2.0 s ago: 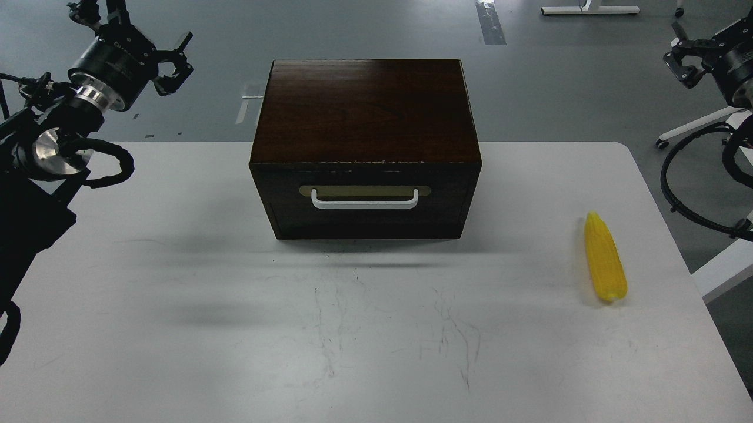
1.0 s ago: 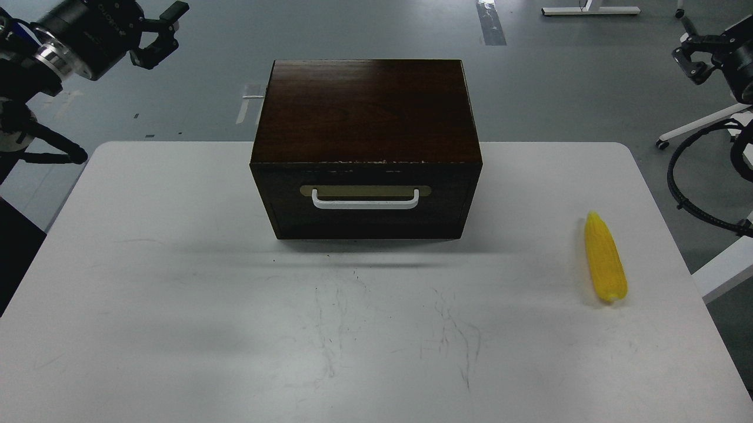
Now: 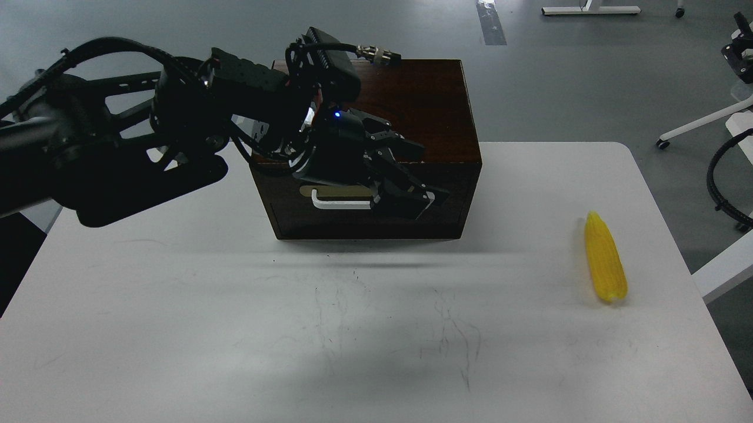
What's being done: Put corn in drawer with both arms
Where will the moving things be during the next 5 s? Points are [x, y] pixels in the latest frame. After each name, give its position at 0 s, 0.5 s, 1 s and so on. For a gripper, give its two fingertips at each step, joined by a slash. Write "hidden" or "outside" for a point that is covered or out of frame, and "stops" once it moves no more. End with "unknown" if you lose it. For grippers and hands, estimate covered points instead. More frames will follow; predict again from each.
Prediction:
dark wooden drawer with white handle: [366, 195] [366, 195] [366, 195] [366, 195] [366, 195] [366, 195] [366, 196] [366, 199] [366, 204] [366, 208] [366, 210]
robot's left gripper: [447, 196]/[425, 155] [414, 241]/[402, 195] [385, 241]/[375, 195] [364, 233]/[355, 187] [356, 240]/[349, 194] [356, 244]/[349, 199] [353, 250]/[347, 205] [356, 263]/[352, 215] [356, 281]/[354, 232] [357, 285]/[357, 235] [360, 295]/[360, 244]
robot's right gripper: outside/[743, 13] outside/[732, 41] outside/[733, 39] outside/[739, 38] outside/[738, 36] outside/[742, 28] outside/[747, 24] outside/[751, 25] outside/[752, 25] outside outside

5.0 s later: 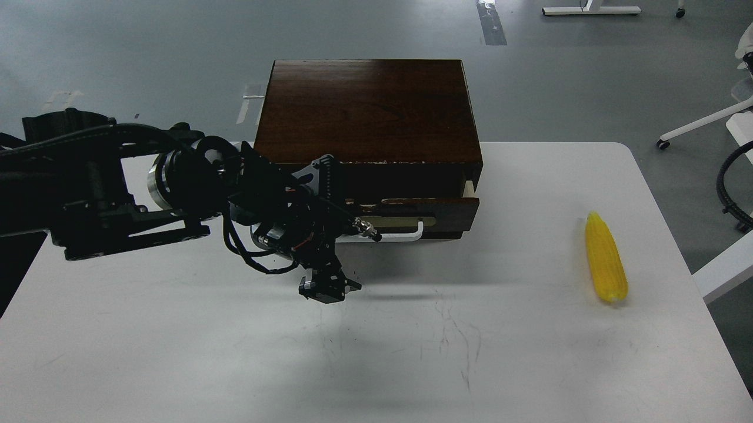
robot's left gripper: [359, 294]/[360, 243] [360, 300]/[361, 248] [364, 309]/[367, 255] [372, 290]/[373, 232] [418, 89]/[385, 69] outside outside outside outside outside outside
robot's right gripper: outside outside outside outside outside outside/[738, 23] [608, 68]/[637, 99] [553, 146]/[588, 164] [576, 238]/[622, 242] [596, 256]/[640, 254] [599, 250]/[610, 250]

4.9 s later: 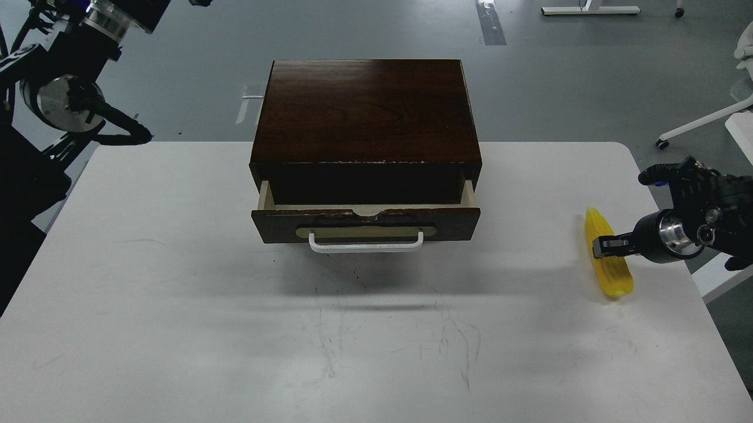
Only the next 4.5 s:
yellow corn cob: [608, 254] [609, 222] [585, 120] [444, 122] [386, 167] [381, 184] [379, 184] hidden hidden [360, 179]
robot's right gripper: [600, 252]/[614, 252] [606, 218]/[608, 218] [582, 111]/[582, 111] [455, 101]/[455, 101] [403, 169]/[403, 169] [399, 202]/[398, 175] [398, 207]/[397, 168] [379, 193]/[388, 130] [351, 10]/[397, 28] outside

